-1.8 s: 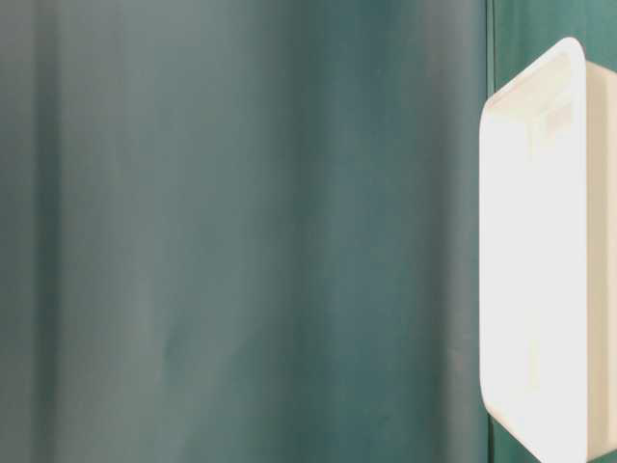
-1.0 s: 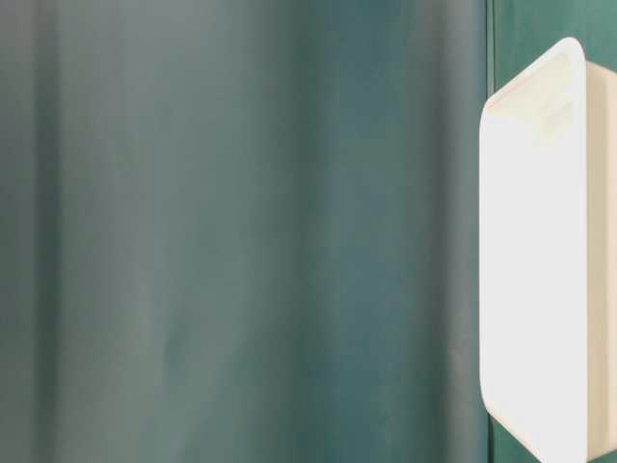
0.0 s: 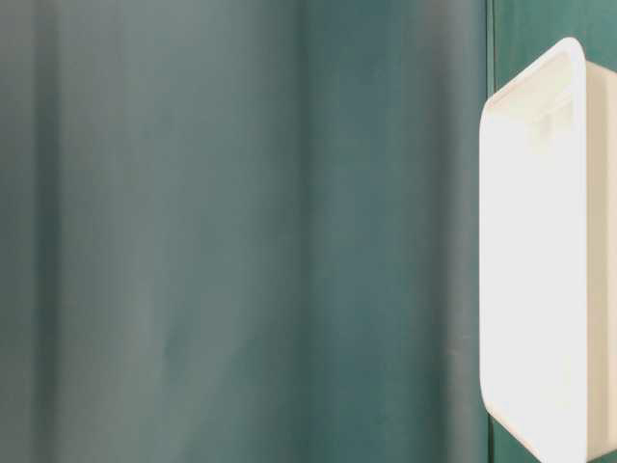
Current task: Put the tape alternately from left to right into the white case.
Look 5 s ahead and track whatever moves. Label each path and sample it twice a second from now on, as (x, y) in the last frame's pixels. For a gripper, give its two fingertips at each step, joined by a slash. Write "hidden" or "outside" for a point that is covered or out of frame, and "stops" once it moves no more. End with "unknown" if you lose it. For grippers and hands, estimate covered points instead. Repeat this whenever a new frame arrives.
right gripper: outside outside (421, 98)/(454, 67) (457, 124)/(496, 98) (459, 126)/(498, 101) (461, 126)/(502, 98) (479, 117)/(530, 65) (525, 83)/(556, 56) outside outside outside
left gripper: outside outside (465, 430)/(497, 461) (487, 423)/(516, 457) (487, 423)/(516, 457) (487, 423)/(516, 457) (487, 423)/(516, 457) (487, 423)/(516, 457) (490, 426)/(520, 459) (494, 429)/(528, 461) (499, 432)/(535, 461)

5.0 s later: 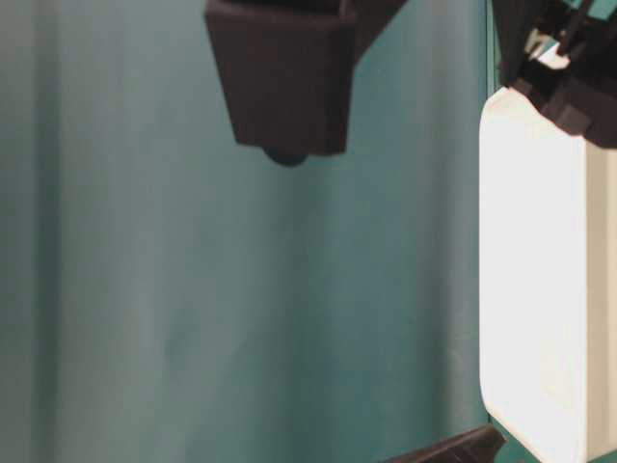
black tape roll: hidden hidden hidden hidden hidden hidden (583, 251) (553, 251) (514, 251) (524, 262) (546, 275)
right gripper: outside outside outside outside outside outside (574, 263)/(605, 261) (543, 260)/(570, 259) (505, 255)/(525, 255) (492, 252)/(513, 255) (485, 251)/(510, 256)
left gripper: (498, 432)/(535, 461) (503, 437)/(543, 461) (504, 438)/(545, 461) (510, 443)/(552, 461) (512, 445)/(554, 461) (512, 445)/(554, 461) (512, 445)/(554, 461) (510, 443)/(552, 461) stops

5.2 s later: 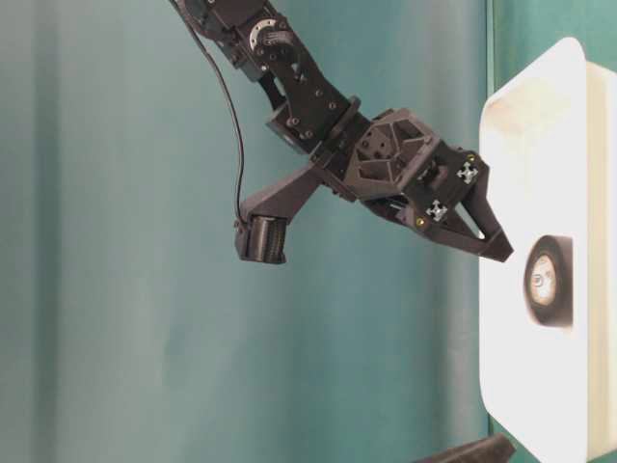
white tape roll: hidden hidden hidden hidden hidden hidden hidden hidden hidden (585, 400) (547, 386)
right gripper: (483, 250)/(509, 257) (479, 248)/(510, 255) (454, 240)/(497, 242) (469, 226)/(519, 218) (485, 212)/(542, 194) (493, 207)/(552, 185) stops
left gripper: (508, 441)/(550, 461) (511, 444)/(553, 461) (558, 446)/(612, 461) (585, 441)/(614, 461) (611, 437)/(615, 461) (615, 423)/(615, 461) (615, 417)/(615, 461) (615, 421)/(615, 453) (611, 424)/(615, 448) (581, 416)/(609, 432) (541, 395)/(583, 400)

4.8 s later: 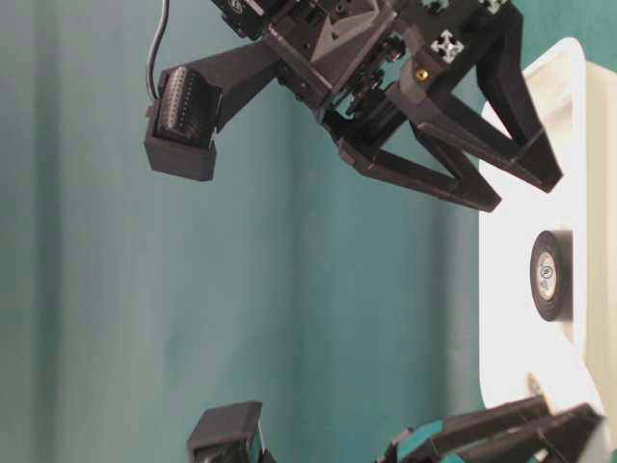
white tape roll: (557, 392) (529, 378) (501, 364) (508, 356) (525, 351) (541, 345) stops
right gripper: (496, 205)/(556, 183) (496, 205)/(557, 183) (496, 205)/(557, 183) (497, 205)/(558, 183) (498, 205)/(559, 182) (499, 205)/(560, 181) (501, 204)/(562, 180) (502, 203)/(563, 179) (505, 201)/(568, 176) (508, 169)/(571, 136) (506, 127)/(570, 84)
left gripper: (549, 404)/(596, 411) (527, 381)/(560, 383) (506, 357)/(525, 354) (505, 349)/(520, 346) (510, 346)/(524, 343) (515, 342)/(527, 340) (518, 355)/(549, 367) (522, 369)/(570, 395) (534, 384)/(595, 423) (549, 395)/(612, 440) (549, 395)/(612, 440)

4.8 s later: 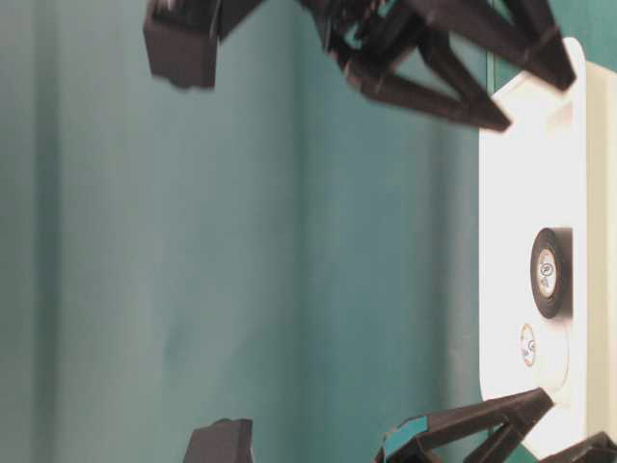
left gripper: (549, 395)/(612, 440) (549, 395)/(612, 440) (549, 395)/(612, 440) (550, 395)/(614, 440) (554, 396)/(615, 440) (556, 396)/(615, 441) (556, 396)/(615, 441) (559, 399)/(615, 444) stops

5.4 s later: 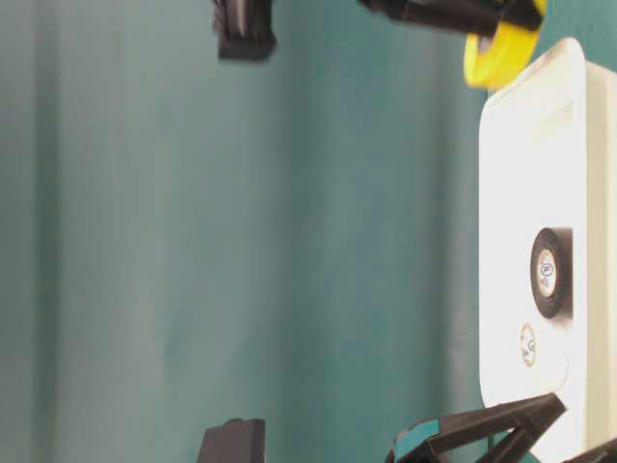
yellow tape roll: (504, 35) (492, 116) (475, 168) (486, 176) (533, 183) (541, 184) stops
right gripper: (511, 35)/(539, 24) (504, 123)/(527, 122) (490, 176)/(507, 178) (494, 182)/(510, 185) (503, 179)/(522, 181) (501, 176)/(527, 179) (492, 170)/(537, 166) (510, 166)/(569, 150) (547, 146)/(615, 112) (553, 142)/(615, 104) (553, 143)/(615, 105)

